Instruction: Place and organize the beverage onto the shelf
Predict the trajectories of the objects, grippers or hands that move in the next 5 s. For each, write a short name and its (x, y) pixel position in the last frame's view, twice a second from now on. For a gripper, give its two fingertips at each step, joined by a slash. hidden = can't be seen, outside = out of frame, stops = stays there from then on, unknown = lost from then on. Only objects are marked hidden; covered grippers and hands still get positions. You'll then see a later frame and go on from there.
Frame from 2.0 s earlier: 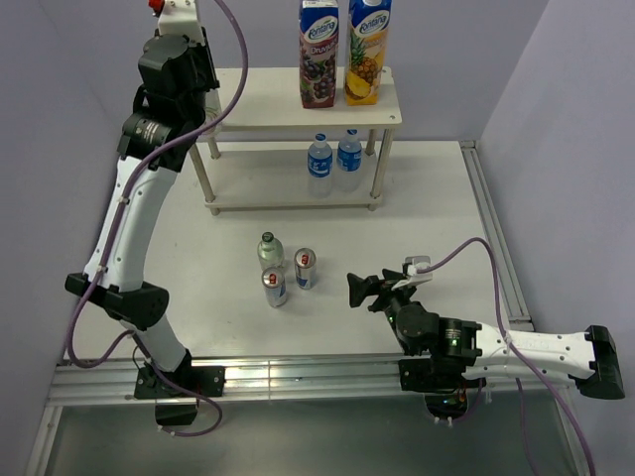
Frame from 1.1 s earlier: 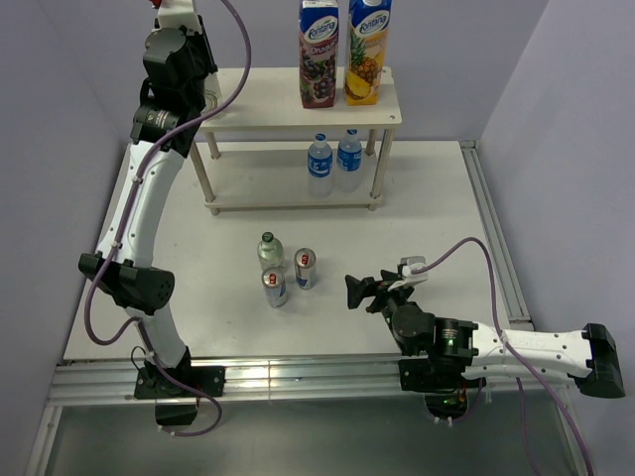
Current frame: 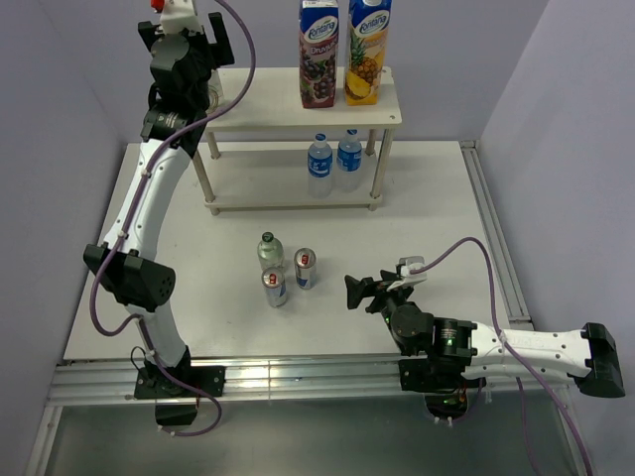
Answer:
clear glass bottle with green cap: (271, 256) (271, 256) (271, 256) (271, 256) (271, 256) (271, 256) (271, 255) (271, 254) (263, 231) (260, 162) hidden
robot's left gripper: (175, 36)/(219, 30) (140, 41)/(189, 32) (191, 181)/(233, 180) (238, 236)/(272, 234) (249, 237)/(282, 235) (252, 241)/(283, 238) (258, 239)/(275, 236) (256, 235)/(269, 233) (252, 211)/(264, 211) (245, 122)/(260, 122) (250, 78)/(266, 79)

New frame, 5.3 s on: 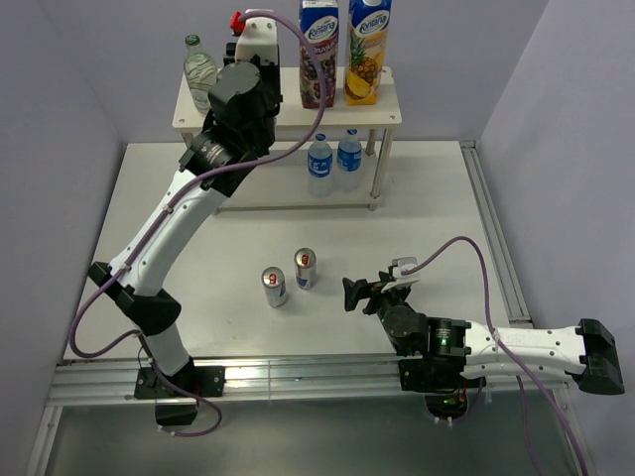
robot's left gripper: (249, 59)/(264, 59) (222, 44)/(237, 44) (224, 47)/(238, 46) (229, 41)/(242, 40) (214, 42)/(257, 37) (206, 47)/(254, 40) (229, 190)/(274, 189) (255, 301)/(293, 303) (255, 301)/(290, 301) (263, 278)/(282, 276) (235, 215)/(254, 209)

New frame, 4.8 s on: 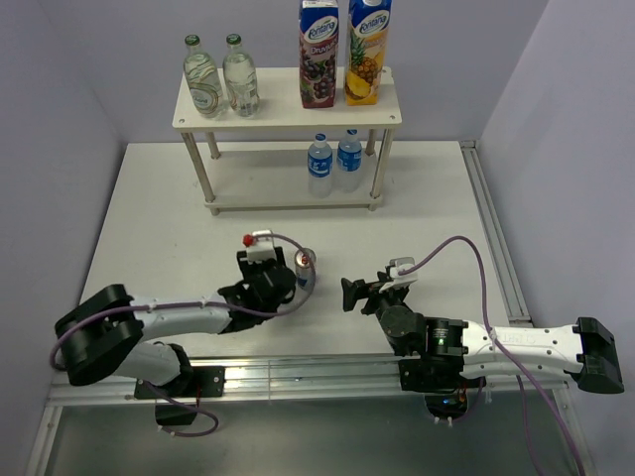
blue and silver can: (306, 269) (306, 269) (306, 269) (306, 269) (306, 269) (306, 269) (306, 269) (308, 263) (305, 252) hidden hidden
robot's left gripper: (256, 256)/(276, 254) (218, 183)/(236, 176) (228, 168)/(246, 163) (228, 175)/(245, 170) (219, 182)/(247, 173) (222, 198)/(255, 187) (265, 275)/(295, 281) (292, 272)/(319, 281) (293, 245)/(311, 247) (254, 190)/(273, 188) (260, 182)/(278, 180)

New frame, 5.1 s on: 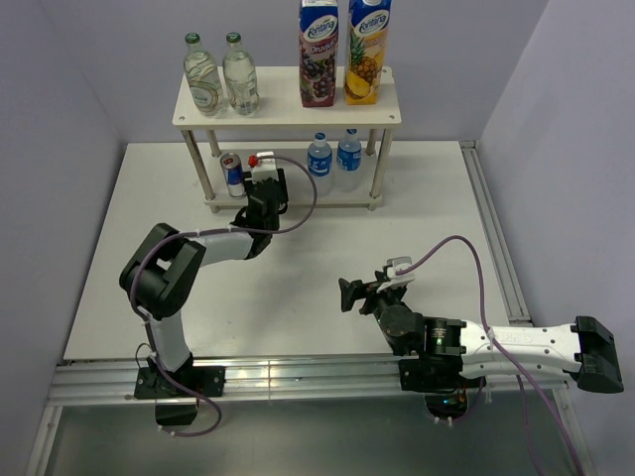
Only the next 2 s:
robot's left gripper: (260, 180)/(278, 178) (251, 173)/(280, 169) (246, 183)/(280, 176) (240, 234)/(280, 231) (161, 208)/(200, 196)

